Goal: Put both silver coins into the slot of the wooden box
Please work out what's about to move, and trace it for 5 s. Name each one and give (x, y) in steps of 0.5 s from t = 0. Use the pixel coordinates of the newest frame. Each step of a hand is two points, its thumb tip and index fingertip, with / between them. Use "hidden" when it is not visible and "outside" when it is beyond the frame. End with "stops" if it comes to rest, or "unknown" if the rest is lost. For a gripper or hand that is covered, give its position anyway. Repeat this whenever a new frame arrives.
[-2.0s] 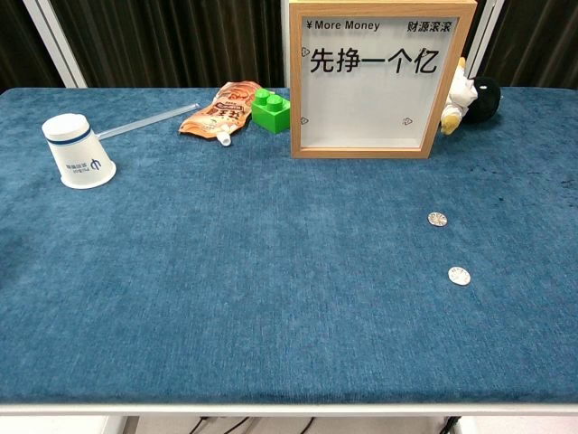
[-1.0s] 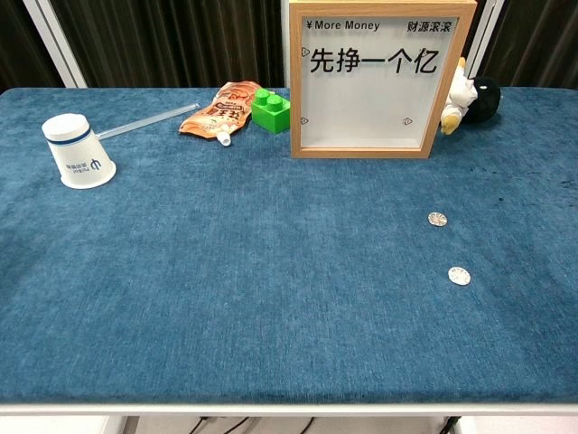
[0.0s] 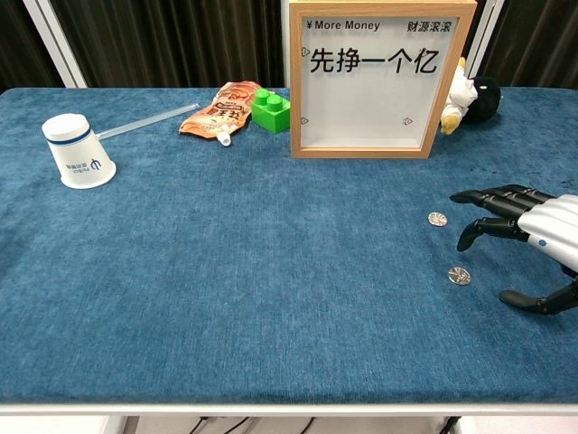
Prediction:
silver coin: (459, 276) (459, 276) (459, 276) (461, 275) (462, 275) (462, 278) (459, 279) (457, 279) (462, 252) (478, 98) hidden
five-fingered robot hand: (501, 296)/(461, 249) (485, 294)/(452, 262) (482, 293)/(452, 267) (480, 290)/(456, 272) (474, 286)/(454, 271) (466, 281)/(448, 267) (459, 279)/(443, 262) (455, 278)/(454, 271) (462, 252)/(463, 246) (478, 102)/(477, 92) outside

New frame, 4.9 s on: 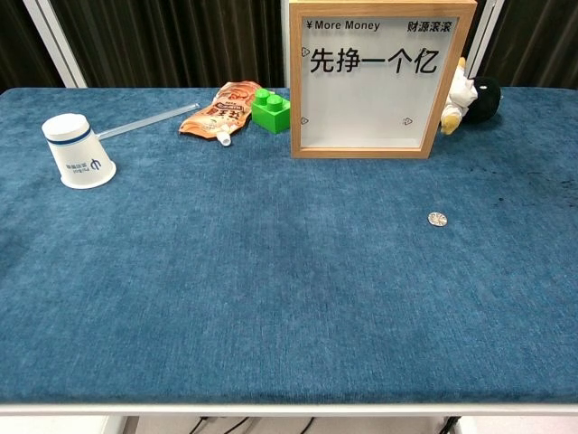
robot's right hand: outside outside outside outside outside outside outside outside outside outside (548, 164)

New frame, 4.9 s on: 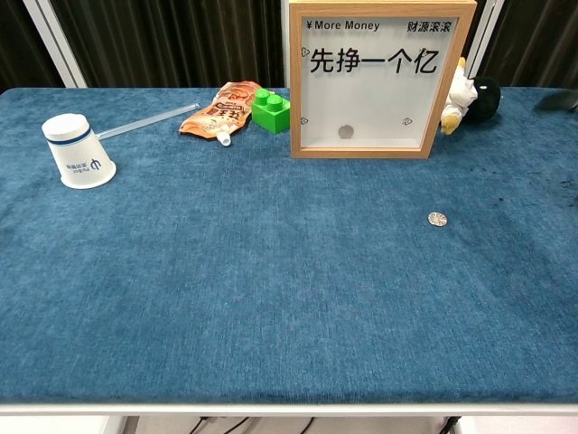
five-fingered robot hand: outside outside (466, 234)/(433, 195) (457, 232)/(433, 205) (456, 231)/(435, 208) (454, 233)/(435, 211) (453, 231)/(436, 214) (446, 225)/(436, 215) (438, 220)/(431, 210) (437, 219)/(429, 206) (437, 217)/(440, 212)

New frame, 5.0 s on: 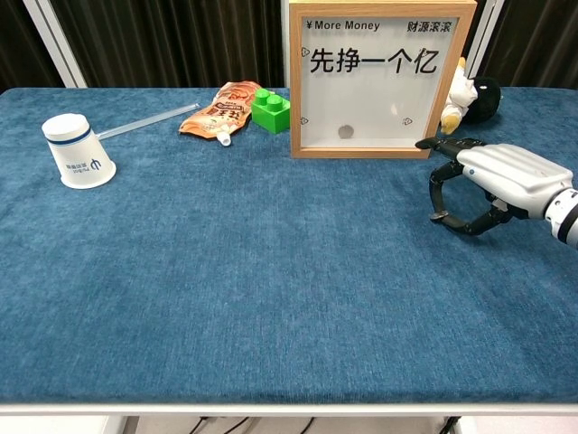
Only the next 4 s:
silver coin: (439, 215) (438, 210) (476, 87) (499, 13) hidden hidden hidden hidden (359, 135)
five-fingered robot hand: (437, 217)/(440, 212) (437, 211)/(440, 205) (477, 90)/(478, 82) (500, 17)/(500, 8) outside outside outside outside outside

